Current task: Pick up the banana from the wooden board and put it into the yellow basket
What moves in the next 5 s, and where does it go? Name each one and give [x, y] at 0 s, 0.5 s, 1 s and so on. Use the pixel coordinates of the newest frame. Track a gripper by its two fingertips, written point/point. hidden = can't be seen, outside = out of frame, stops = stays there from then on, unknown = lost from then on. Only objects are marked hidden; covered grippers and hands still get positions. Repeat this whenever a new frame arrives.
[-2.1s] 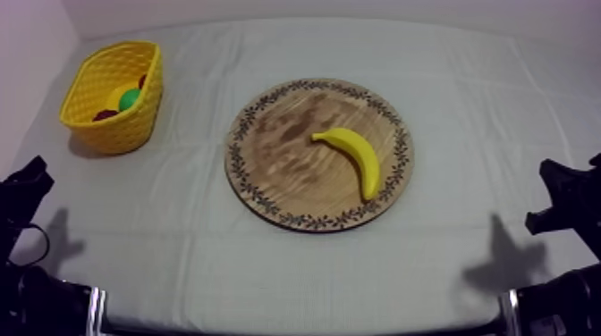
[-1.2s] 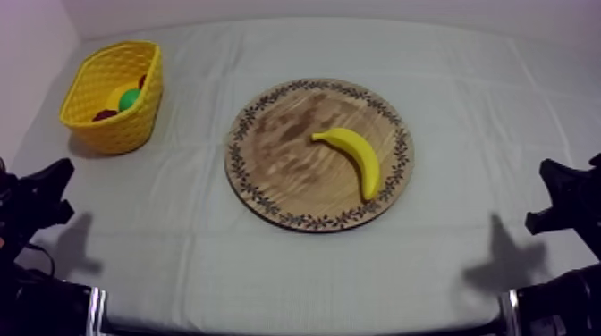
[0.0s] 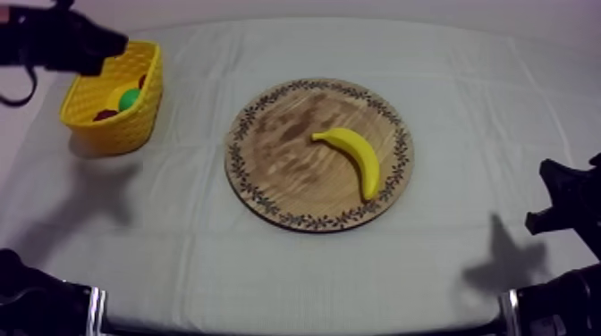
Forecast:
robot's left gripper: [120, 54]/[121, 54] [239, 26]/[239, 26] [342, 51]/[342, 51] [356, 53]/[356, 53] [366, 52]/[365, 54] [364, 42]/[359, 93] [357, 57]/[349, 122] [357, 99]/[348, 155] [358, 115]/[348, 164] [356, 125]/[349, 167] [354, 136]/[351, 156]

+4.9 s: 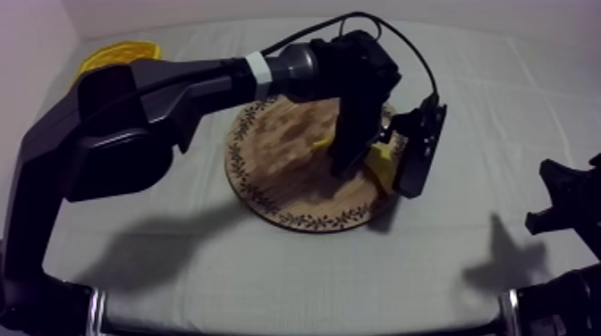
yellow banana: [363, 159] [372, 149] [383, 119] [364, 90] [298, 48] [216, 22] [131, 19] [90, 34] [101, 54] [116, 77] [118, 91]
robot's left gripper: [354, 136]/[350, 156] [358, 128]/[356, 148] [364, 96]/[364, 120] [344, 74]/[347, 98] [276, 47]/[285, 66] [193, 32]/[208, 42] [115, 42]/[132, 45] [73, 53]/[91, 51] [88, 74]/[105, 71] [96, 92]/[122, 87] [75, 90]/[117, 80]

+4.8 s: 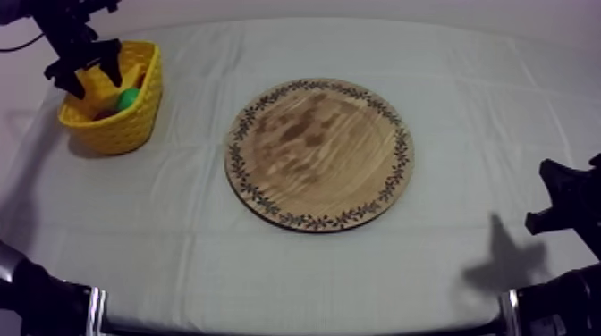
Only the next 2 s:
robot's left gripper: [82, 95]/[122, 86] [70, 76]/[106, 67] [53, 84]/[79, 85] [48, 151]/[55, 151] [53, 175]/[54, 175]

